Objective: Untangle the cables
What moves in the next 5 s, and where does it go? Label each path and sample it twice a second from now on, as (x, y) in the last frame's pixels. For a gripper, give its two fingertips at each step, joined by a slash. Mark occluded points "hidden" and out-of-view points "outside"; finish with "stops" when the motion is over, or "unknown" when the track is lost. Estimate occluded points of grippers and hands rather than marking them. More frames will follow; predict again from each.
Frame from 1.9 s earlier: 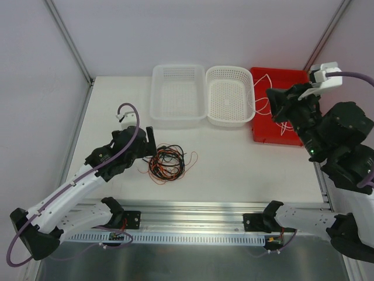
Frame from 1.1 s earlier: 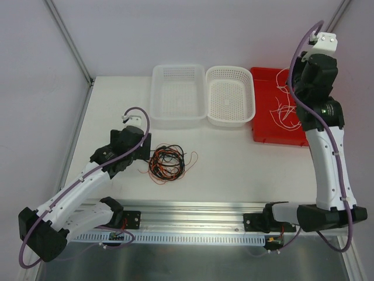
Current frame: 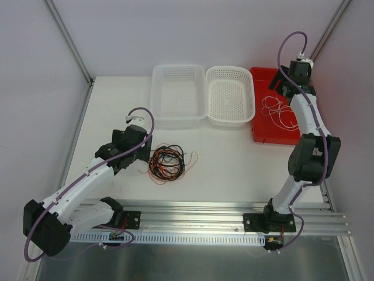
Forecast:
thin orange cable: (171, 165) (171, 165) (171, 165) (171, 165) (184, 154) (215, 139) (234, 137) (225, 162) (223, 178) stops
robot's left gripper: (122, 148)/(144, 151) (130, 151)/(151, 154) (139, 156)/(160, 159) (143, 159)/(162, 161) (143, 161)/(163, 164) (141, 162)/(160, 165) (138, 161)/(157, 165) stops
robot's right gripper: (273, 86)/(289, 93) (213, 128)/(226, 130) (191, 154)/(198, 155) (196, 159)/(196, 159) (213, 133)/(213, 133) (254, 106)/(254, 106) (302, 90)/(302, 90) (274, 115)/(274, 115) (228, 159)/(241, 156) (209, 169)/(220, 164) (208, 173)/(214, 171)

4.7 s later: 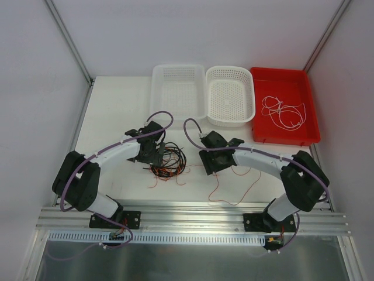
thin orange cable: (223, 179) (223, 180) (226, 169) (240, 132) (240, 106) (231, 101) (232, 104) stops
thin orange cable: (167, 172) (167, 172) (167, 172) (167, 172) (167, 172) (167, 172) (167, 172) (167, 172) (167, 172) (167, 172) (174, 163)
robot's left gripper: (135, 161)/(155, 164) (135, 161)/(155, 165) (135, 161)/(155, 165) (135, 161)/(155, 165) (133, 148)/(154, 149) (132, 144)/(153, 145) (133, 145)/(154, 146) (140, 149)/(160, 152) (145, 156)/(164, 159) (146, 161)/(166, 164) (146, 162)/(165, 165)
robot's right gripper: (208, 172)/(218, 169) (210, 171)/(212, 171) (223, 157)/(223, 157) (251, 114)/(251, 114) (251, 84)/(251, 84) (242, 65)/(242, 65) (227, 94)/(237, 95) (222, 99)/(241, 100) (192, 159)/(198, 158) (178, 168)/(182, 167) (186, 160)/(186, 160)

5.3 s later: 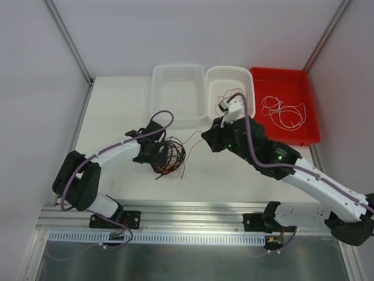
thin orange cable: (182, 153) (228, 124) (238, 136) (231, 125) (229, 94) (229, 98) stops
robot's left gripper: (144, 162)/(162, 165) (140, 162)/(158, 165) (136, 155)/(157, 157) (124, 149)/(146, 149) (124, 148)/(146, 149) (127, 149)/(149, 151) (132, 152)/(153, 154) (140, 154)/(159, 158) (156, 150)/(168, 152) (168, 156)/(169, 156) (171, 143)/(172, 143)
robot's right gripper: (203, 133)/(203, 133) (249, 108)/(249, 108) (243, 134)/(243, 134) (241, 106)/(241, 106) (246, 64)/(246, 64) (230, 90)/(241, 89) (218, 105)/(232, 105) (191, 146)/(202, 145) (193, 163)/(208, 161) (190, 160)/(206, 159) (181, 163)/(192, 163)

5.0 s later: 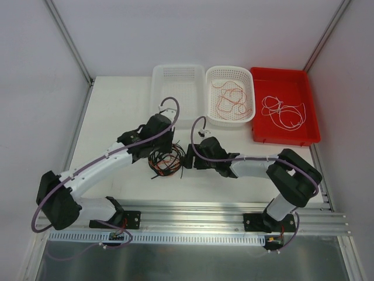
thin orange cable: (167, 161) (167, 148) (151, 122) (150, 119) (167, 152) (171, 155) (171, 155) (171, 155) (170, 153) (162, 126) (163, 109)
robot's left gripper: (171, 145)/(172, 145) (167, 119)/(168, 119) (139, 75)/(139, 75) (138, 81)/(138, 81) (172, 133)/(178, 133) (149, 151)/(167, 147) (141, 157)/(156, 151) (149, 157)/(155, 155) (150, 150)/(151, 150) (148, 95)/(148, 95) (153, 72)/(153, 72)
robot's right gripper: (182, 163)/(194, 163) (181, 163)/(185, 163) (187, 160)/(190, 160) (189, 160)/(192, 160) (199, 157)/(203, 157) (199, 161)/(204, 160) (193, 165)/(198, 164) (189, 166)/(195, 165) (184, 167)/(198, 164) (185, 166)/(200, 163) (190, 160)/(206, 157)

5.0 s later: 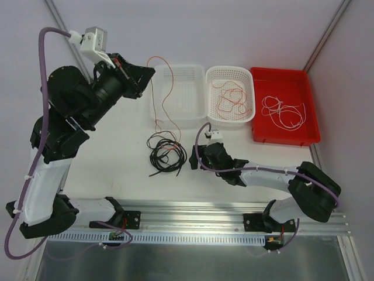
thin orange cable: (163, 108) (160, 122) (165, 146) (167, 147) (168, 144) (171, 144) (191, 144) (197, 150) (203, 155) stops
robot's left gripper: (153, 68)/(153, 68) (147, 69)/(147, 69) (161, 128)/(161, 128) (163, 112)/(164, 112) (165, 113)/(165, 113) (156, 114)/(162, 115) (140, 118)/(162, 122) (146, 119)/(167, 124) (147, 120)/(168, 125) (144, 120)/(166, 125) (142, 120)/(164, 124)
robot's right gripper: (190, 159)/(206, 157) (192, 159)/(208, 157) (191, 155)/(202, 152) (171, 161)/(181, 155) (156, 151)/(166, 144) (169, 147)/(169, 147) (211, 105)/(211, 105) (246, 97)/(246, 97) (228, 148)/(237, 146) (190, 163)/(201, 156) (179, 168)/(186, 162)

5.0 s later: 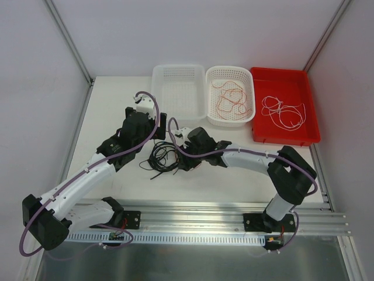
thin orange cable: (202, 156) (203, 157) (207, 154) (220, 153) (222, 153) (222, 154) (221, 154) (224, 151) (232, 94) (233, 105) (233, 105)
robot's left gripper: (142, 120)/(164, 124) (142, 120)/(164, 124) (142, 120)/(164, 124) (142, 120)/(163, 125) (142, 121)/(164, 125) (143, 121)/(164, 126) (143, 121)/(164, 126) (143, 121)/(164, 126) (142, 121)/(164, 126) (142, 121)/(163, 126) (151, 126)/(171, 133)
robot's right gripper: (179, 167)/(185, 163) (191, 157)/(191, 157) (214, 150)/(214, 150) (229, 154)/(229, 154) (223, 159)/(240, 155) (223, 159)/(241, 158) (229, 157)/(235, 157) (236, 154)/(236, 154) (246, 95)/(246, 95) (235, 92)/(250, 93) (225, 118)/(244, 118)

